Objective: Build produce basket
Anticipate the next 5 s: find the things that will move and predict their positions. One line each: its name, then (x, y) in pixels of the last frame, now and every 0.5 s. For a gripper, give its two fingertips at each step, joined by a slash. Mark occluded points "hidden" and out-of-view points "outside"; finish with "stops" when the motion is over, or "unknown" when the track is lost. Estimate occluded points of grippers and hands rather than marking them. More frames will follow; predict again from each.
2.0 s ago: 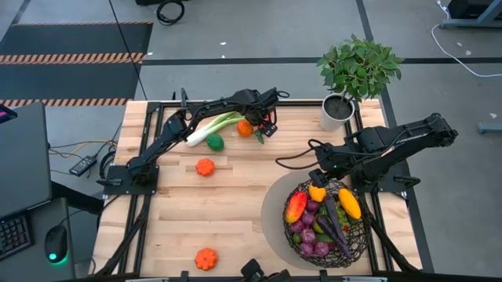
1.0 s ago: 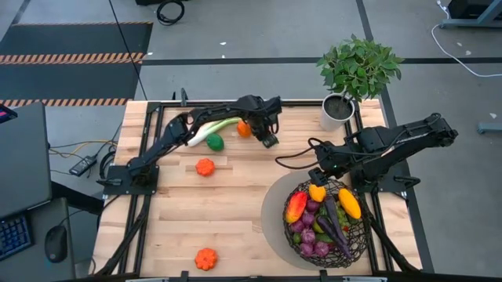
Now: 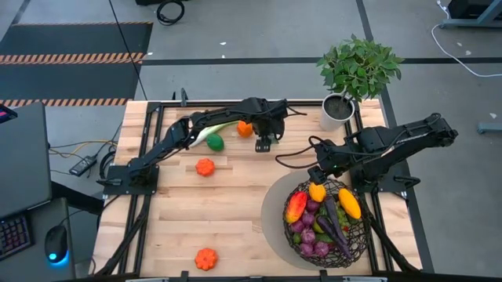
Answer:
carrot with green leaves: (268, 125) hidden hidden (269, 124) (271, 124) hidden (285, 125) (289, 130) (294, 129) (299, 127) (303, 126)
robot's left gripper: (267, 132)/(266, 144) (269, 133)/(269, 148) (266, 128)/(266, 144) (268, 130)/(268, 141) (264, 138)/(264, 138) (267, 134)/(267, 134) (281, 121)/(281, 121) (284, 121)/(284, 122) (295, 119)/(295, 119) stops
robot's right gripper: (311, 180)/(325, 173) (309, 175)/(324, 169) (309, 174)/(324, 167) (310, 174)/(324, 167) (311, 174)/(325, 166) (313, 174)/(327, 165) (313, 171)/(328, 163) (295, 159)/(305, 146) (292, 153)/(300, 136) (297, 145)/(305, 129) (291, 142)/(300, 125)

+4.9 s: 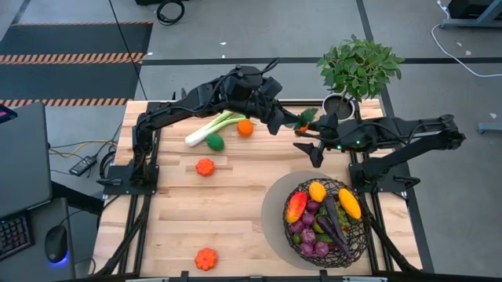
carrot with green leaves: (304, 125) (303, 127) (302, 128) (310, 151) (328, 186) (343, 213) (346, 222) (346, 215) stops
robot's left gripper: (298, 119)/(298, 119) (298, 121)/(298, 121) (296, 115)/(299, 119) (290, 104)/(296, 114) (281, 94)/(287, 103) (272, 97)/(278, 107) (272, 99)/(278, 109) (248, 105)/(258, 114) (244, 117)/(252, 127) (241, 112)/(250, 123) (230, 122)/(239, 130)
robot's right gripper: (294, 144)/(302, 127) (293, 136)/(297, 129) (294, 139)/(296, 135) (299, 157)/(300, 153) (333, 201)/(335, 199) (342, 225)/(346, 223) (343, 227)/(353, 224) (333, 214)/(343, 210) (327, 212)/(336, 209) (322, 211)/(330, 209) (304, 176)/(310, 175)

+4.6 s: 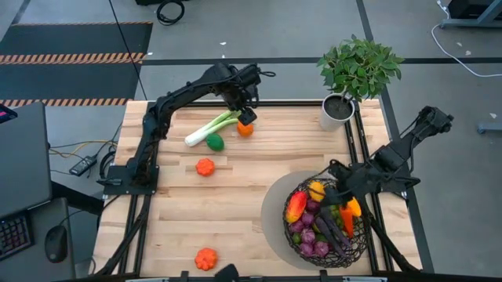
round orange: (245, 128) (245, 128) (245, 128) (245, 129) (250, 133) (259, 145) (261, 147) stops
robot's left gripper: (239, 110)/(247, 120) (233, 122)/(240, 131) (239, 116)/(248, 122) (239, 120)/(250, 125) (243, 128)/(255, 132) (251, 136)/(260, 140) (264, 138)/(267, 140) (234, 126)/(238, 131) (227, 97)/(231, 102) (215, 90)/(219, 94) (197, 84)/(201, 89)
robot's right gripper: (319, 205)/(327, 203) (299, 170)/(306, 169) (291, 145)/(296, 146) (291, 146)/(296, 147) (292, 152)/(296, 151) (292, 154)/(297, 152) (303, 159)/(308, 157) (295, 154)/(302, 148) (272, 147)/(281, 140) (260, 148)/(270, 137) (253, 150)/(264, 139)

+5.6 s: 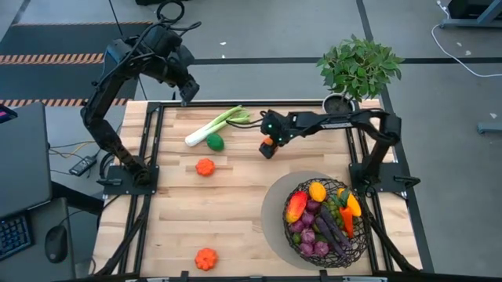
round orange: (269, 143) (307, 161) (330, 186) (332, 199) (329, 204) stops
robot's left gripper: (195, 83)/(199, 87) (208, 79)/(211, 83) (223, 86)/(227, 90) (225, 91)/(228, 96) (214, 106)/(218, 112) (214, 130)/(218, 135) (210, 138)/(216, 145) (196, 160)/(201, 168) (195, 179)/(199, 187) (203, 220)/(203, 234) (207, 253)/(204, 270)
robot's right gripper: (262, 151)/(271, 140) (297, 167)/(308, 158) (320, 189)/(332, 177) (321, 203)/(337, 192) (315, 204)/(332, 195) (327, 211)/(341, 197) (322, 198)/(334, 187) (315, 185)/(325, 170) (315, 182)/(325, 169) (317, 183)/(324, 167) (318, 186)/(326, 171)

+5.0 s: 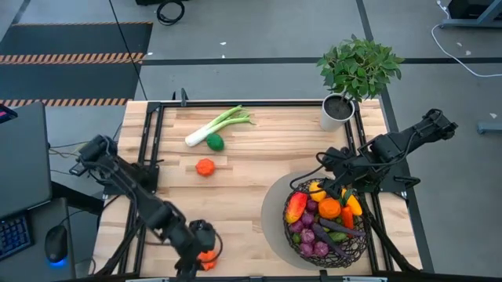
small orange pumpkin: (206, 259) (206, 259) (211, 257) (218, 255) (225, 253) (238, 235) (262, 209) (289, 182) (294, 173) (294, 167) (302, 174)
robot's left gripper: (207, 253)/(204, 270) (198, 248)/(194, 272) (202, 248)/(200, 272) (207, 251)/(207, 274) (219, 245)/(218, 265) (234, 225)/(231, 244) (282, 192)/(281, 214) (291, 171)/(292, 193) (291, 156)/(293, 177) (295, 160)/(297, 181) (286, 149)/(291, 170)
robot's right gripper: (318, 186)/(326, 171) (313, 185)/(323, 173) (312, 187)/(323, 177) (312, 188)/(323, 178) (314, 190)/(324, 179) (338, 197)/(349, 185) (347, 190)/(358, 178) (316, 176)/(322, 170) (292, 170)/(303, 167) (288, 174)/(298, 170) (299, 175)/(305, 172)

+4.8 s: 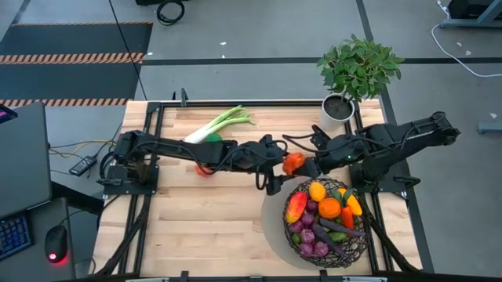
small orange pumpkin: (294, 164) (314, 190) (334, 216) (354, 242) (352, 244) stops
robot's left gripper: (290, 153)/(295, 174) (275, 150)/(279, 171) (260, 139)/(268, 157) (251, 141)/(259, 157) (241, 143)/(247, 160) (224, 135)/(230, 151) (208, 147)/(219, 159) (201, 161)/(214, 171) (204, 162)/(214, 173) (197, 156)/(209, 167) (201, 164)/(212, 174)
robot's right gripper: (295, 175)/(301, 173) (312, 191)/(318, 187) (348, 228)/(357, 223) (352, 249)/(365, 242) (343, 259)/(363, 251) (322, 228)/(340, 227) (308, 188)/(319, 183) (294, 178)/(304, 170) (283, 163)/(294, 161) (278, 165)/(290, 163) (277, 168)/(288, 165)

